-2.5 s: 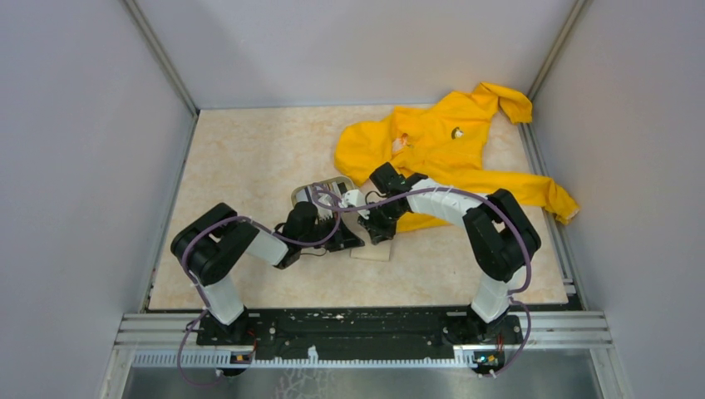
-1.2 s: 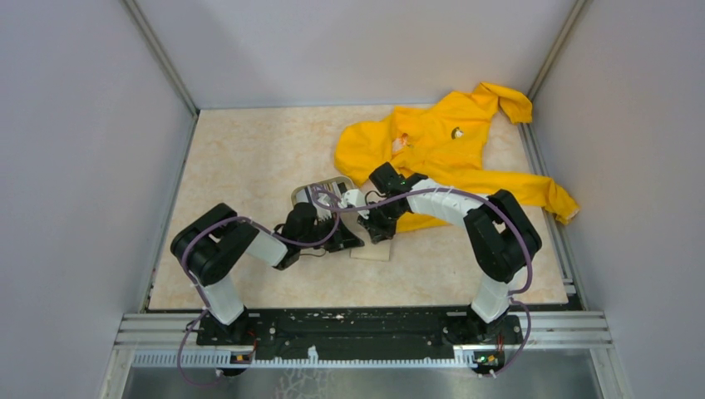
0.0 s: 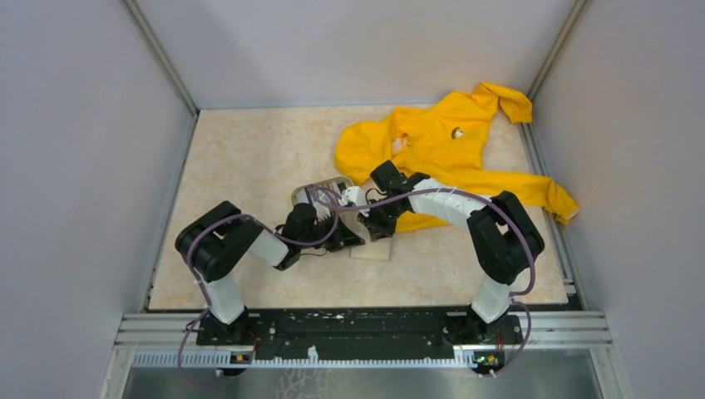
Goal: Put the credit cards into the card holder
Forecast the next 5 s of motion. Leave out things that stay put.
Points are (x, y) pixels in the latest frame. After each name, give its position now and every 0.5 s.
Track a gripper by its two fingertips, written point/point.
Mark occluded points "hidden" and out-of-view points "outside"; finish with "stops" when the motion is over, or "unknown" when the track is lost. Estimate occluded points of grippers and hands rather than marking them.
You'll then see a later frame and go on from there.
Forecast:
robot's left gripper: (364, 241)/(364, 241) (364, 241)/(364, 241) (364, 241)/(364, 241) (364, 241)/(364, 241) (364, 241)/(364, 241) (364, 241)/(364, 241) (364, 241)/(364, 241) (364, 241)/(364, 241) (364, 241)/(364, 241) (364, 242)/(364, 242) (356, 223)/(357, 223)
robot's right gripper: (373, 239)/(373, 238) (373, 231)/(375, 222) (371, 238)/(373, 226) (372, 235)/(372, 234) (373, 236)/(373, 235) (373, 240)/(373, 239) (372, 241)/(372, 241) (372, 242)/(372, 241) (372, 242)/(372, 242) (371, 246)/(371, 245) (380, 222)/(385, 201)

